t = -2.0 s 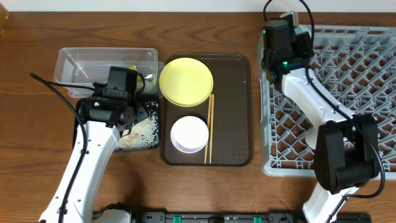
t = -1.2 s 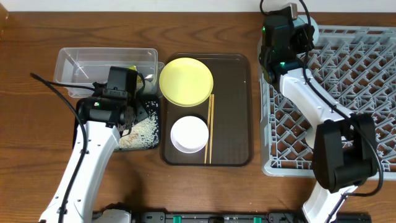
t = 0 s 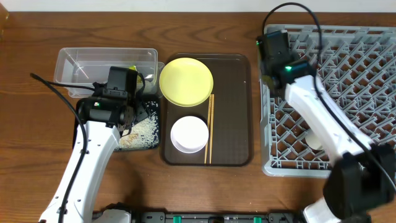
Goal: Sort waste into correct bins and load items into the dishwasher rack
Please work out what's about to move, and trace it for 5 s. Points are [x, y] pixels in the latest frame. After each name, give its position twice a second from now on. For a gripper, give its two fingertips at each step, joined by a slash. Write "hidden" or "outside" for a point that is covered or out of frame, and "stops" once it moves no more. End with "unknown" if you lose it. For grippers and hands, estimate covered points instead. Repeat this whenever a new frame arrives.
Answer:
pale pink bowl: [189, 134] [189, 134] [189, 134] [198, 122] [246, 78] [316, 19] hidden hidden [326, 44] [319, 51] [311, 60]
robot's left gripper: [119, 120]/[140, 108] [106, 126]/[127, 113] [98, 127]/[118, 113] stops
robot's right gripper: [276, 66]/[293, 63] [218, 89]/[234, 83] [198, 127]/[208, 121] [208, 127]/[208, 127] [268, 55]/[268, 55] [354, 18]/[354, 18] [366, 28]/[366, 28] [351, 37]/[351, 37] [339, 46]/[339, 46] [306, 66]/[323, 64] [230, 86]/[244, 82]

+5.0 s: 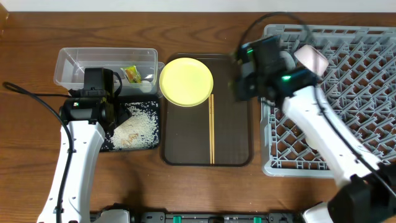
wooden chopstick: [213, 129] [213, 129] [213, 129] [213, 129] [213, 129] [213, 129] [213, 129] [218, 128] [233, 120] [246, 109] [279, 110]
robot's right gripper: [230, 86]/[244, 82] [211, 120]/[221, 117] [214, 124]/[224, 122] [215, 124]/[225, 123] [214, 125]/[224, 124] [212, 126]/[222, 125] [212, 127]/[223, 126] [216, 129]/[224, 128] [233, 123]/[233, 123] [247, 100]/[247, 100] [280, 106]/[280, 106]

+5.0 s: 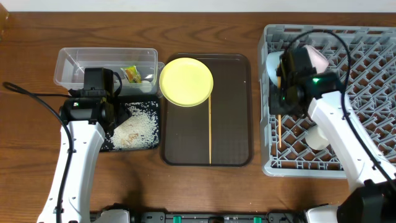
wooden chopstick: [279, 110] [274, 117] hidden hidden hidden hidden hidden hidden hidden hidden hidden
wooden chopstick: [210, 129] [210, 129] [210, 129] [210, 129] [210, 129] [228, 127] [256, 102] [279, 116] [278, 128] stops
robot's right gripper: [280, 106]/[280, 106] [277, 110]/[281, 110] [267, 96]/[276, 97] [218, 108]/[232, 104] [206, 127]/[215, 125] [227, 125]/[227, 125] [257, 97]/[257, 97] [279, 110]/[279, 110] [272, 109]/[279, 109] [253, 82]/[261, 82] [212, 84]/[226, 80]

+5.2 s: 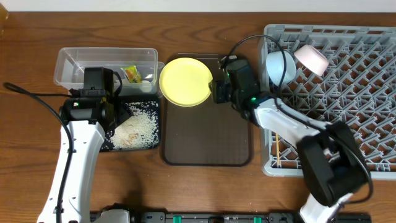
yellow plate: [186, 82] [186, 82] [199, 91] [229, 91] [267, 83] [284, 92] [302, 101] stops
robot's left gripper: [99, 127]/[120, 111] [99, 127]/[120, 111] [99, 127]/[120, 111] [98, 127]/[120, 111] [99, 127]/[120, 111] [99, 126]/[120, 111] [98, 126]/[120, 110] [113, 112]/[138, 103] [123, 129]/[148, 126] [107, 132]/[140, 130] [106, 134]/[140, 132]
robot's right gripper: [209, 85]/[223, 83] [208, 87]/[217, 87] [223, 96]/[223, 96] [248, 84]/[248, 84] [325, 71]/[325, 71] [351, 80]/[351, 80] [316, 87]/[326, 85] [306, 82]/[331, 87] [300, 98]/[331, 105] [307, 122]/[342, 127] [305, 133]/[339, 139]

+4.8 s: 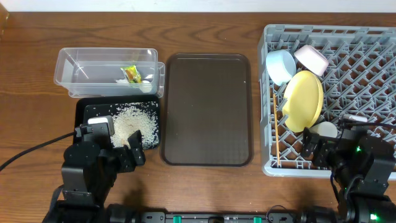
robot's left gripper: [106, 134]/[140, 132] [106, 134]/[140, 132] [106, 135]/[140, 132] [106, 135]/[141, 132] [106, 135]/[141, 132] [106, 135]/[141, 132] [106, 135]/[141, 132] [106, 134]/[140, 131] [111, 127]/[143, 127] stops
robot's right gripper: [306, 130]/[340, 135] [304, 136]/[338, 141] [298, 128]/[333, 127] [292, 127]/[327, 123] [284, 131]/[318, 125] stops

